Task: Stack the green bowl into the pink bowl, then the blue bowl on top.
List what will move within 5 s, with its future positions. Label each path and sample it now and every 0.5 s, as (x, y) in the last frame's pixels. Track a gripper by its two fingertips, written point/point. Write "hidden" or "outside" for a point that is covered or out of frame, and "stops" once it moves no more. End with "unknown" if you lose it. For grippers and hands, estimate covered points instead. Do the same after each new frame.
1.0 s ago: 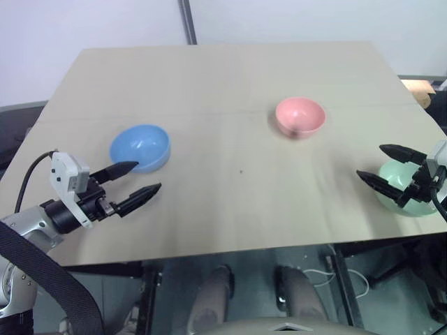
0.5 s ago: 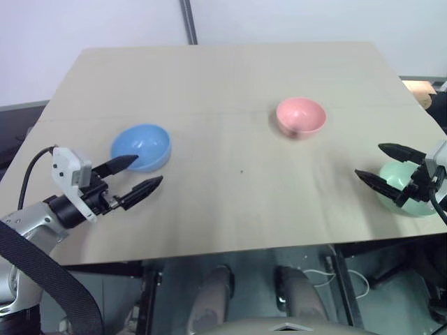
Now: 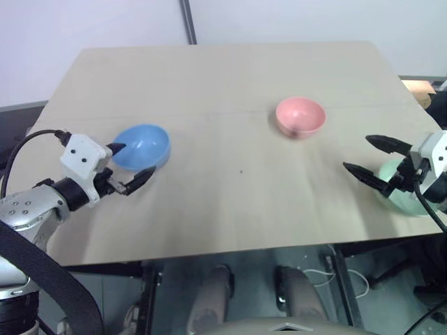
pink bowl: (300, 117) (300, 117) (300, 117) (299, 117) (283, 124) (240, 164) (241, 166) stops
green bowl: (407, 186) (407, 186) (407, 186) (407, 186) (407, 186) (406, 186) (406, 186) (405, 185) (366, 135) (244, 165) (244, 163)
left gripper: (126, 144)/(156, 167) (128, 137)/(151, 167) (163, 134)/(184, 167) (163, 137)/(181, 167) (157, 145)/(178, 172) (148, 152)/(169, 177) (167, 154)/(182, 182) (186, 156)/(195, 187) (178, 151)/(191, 179) (154, 141)/(177, 164) (126, 151)/(152, 176)
right gripper: (365, 137)/(343, 163) (355, 138)/(335, 165) (334, 119)/(313, 143) (302, 130)/(291, 143) (285, 140)/(278, 149) (256, 181)/(254, 193) (317, 186)/(309, 197) (377, 191)/(363, 201) (355, 151)/(338, 160) (243, 169)/(242, 186) (261, 132)/(253, 167)

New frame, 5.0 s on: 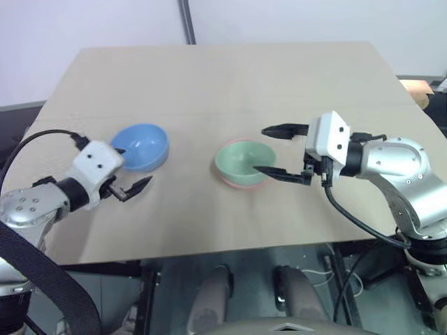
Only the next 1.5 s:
blue bowl: (140, 148) (176, 151) (212, 153) (241, 156)
left gripper: (126, 151)/(152, 176) (170, 147)/(187, 178) (215, 143)/(222, 180) (243, 130)/(245, 170)
right gripper: (261, 132)/(253, 167) (280, 132)/(268, 165) (298, 132)/(283, 163) (313, 135)/(296, 163)

